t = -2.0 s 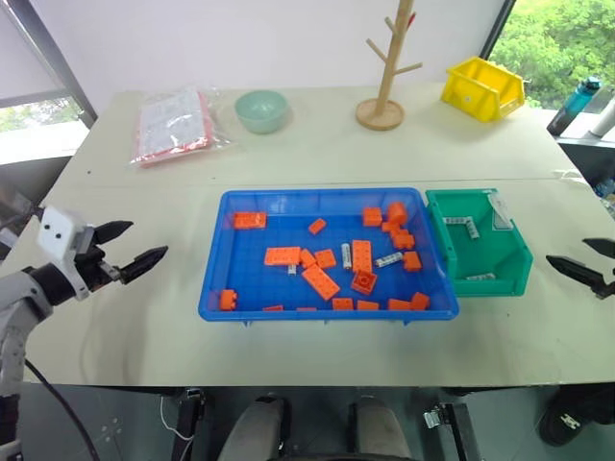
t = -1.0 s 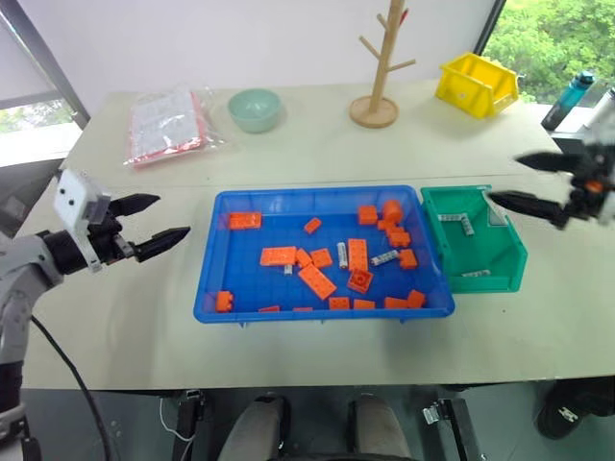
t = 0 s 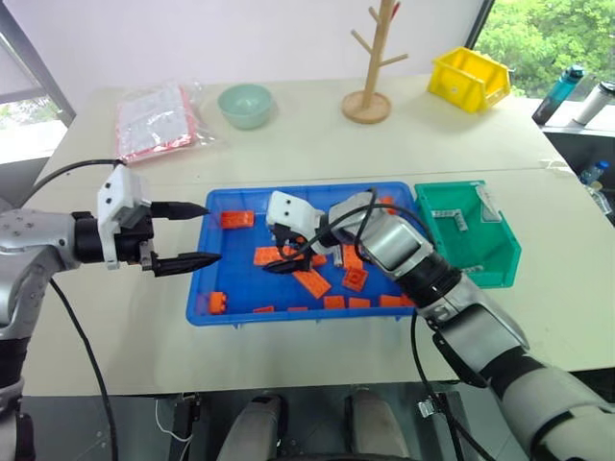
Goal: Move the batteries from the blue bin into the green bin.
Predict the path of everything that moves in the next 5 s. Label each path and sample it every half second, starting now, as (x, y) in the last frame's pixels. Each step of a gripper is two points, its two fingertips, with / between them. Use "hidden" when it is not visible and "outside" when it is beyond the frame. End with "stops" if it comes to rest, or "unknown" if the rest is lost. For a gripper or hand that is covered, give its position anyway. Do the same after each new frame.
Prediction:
white battery: (282, 264) (282, 264) (280, 262) (280, 261) (293, 245) (323, 203) (400, 189) (462, 264) stops
long orange brick: (272, 255) (267, 243) (263, 231) (263, 231) (266, 230) (269, 230) (271, 230) (269, 230) stops
left gripper: (210, 211)/(222, 256) (212, 207)/(225, 250) (220, 203)/(234, 246) (227, 200)/(240, 245) (231, 198)/(244, 243) (237, 200)/(250, 244) (247, 202)/(258, 247) (268, 202)/(274, 249) (273, 205)/(280, 252) (272, 206)/(281, 253) (270, 199)/(280, 247)
right gripper: (271, 233)/(261, 268) (263, 230)/(257, 254) (268, 226)/(263, 257) (287, 240)/(284, 274) (295, 226)/(290, 262) (325, 188)/(315, 218) (406, 167)/(386, 195) (477, 198)/(444, 227) (367, 190)/(357, 233) (338, 219)/(336, 259) (334, 228)/(337, 266)

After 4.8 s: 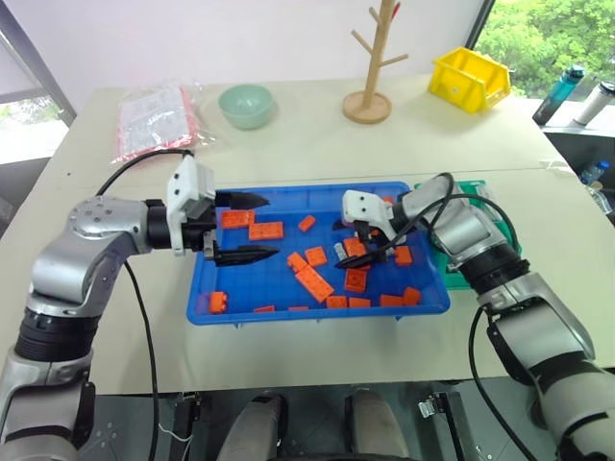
white battery: (341, 254) (341, 255) (340, 253) (346, 226) (424, 225) (471, 238) (467, 241) stops
white battery: (382, 254) (382, 253) (382, 253) (384, 252) (385, 252) (386, 252) (387, 252) (387, 253) (374, 234) (358, 212) (395, 220)
left gripper: (270, 203)/(280, 251) (271, 194)/(281, 241) (270, 193)/(280, 240) (269, 194)/(278, 240) (266, 192)/(276, 238) (266, 189)/(275, 237) (266, 188)/(276, 235) (267, 187)/(277, 234) (263, 185)/(274, 231) (261, 183)/(272, 230) (258, 183)/(269, 229)
right gripper: (332, 228)/(334, 266) (336, 228)/(341, 267) (334, 236)/(339, 267) (343, 212)/(341, 241) (430, 204)/(409, 233) (458, 215)/(437, 246) (415, 222)/(410, 258) (372, 229)/(382, 270) (364, 217)/(370, 250) (354, 201)/(354, 221) (398, 197)/(386, 209)

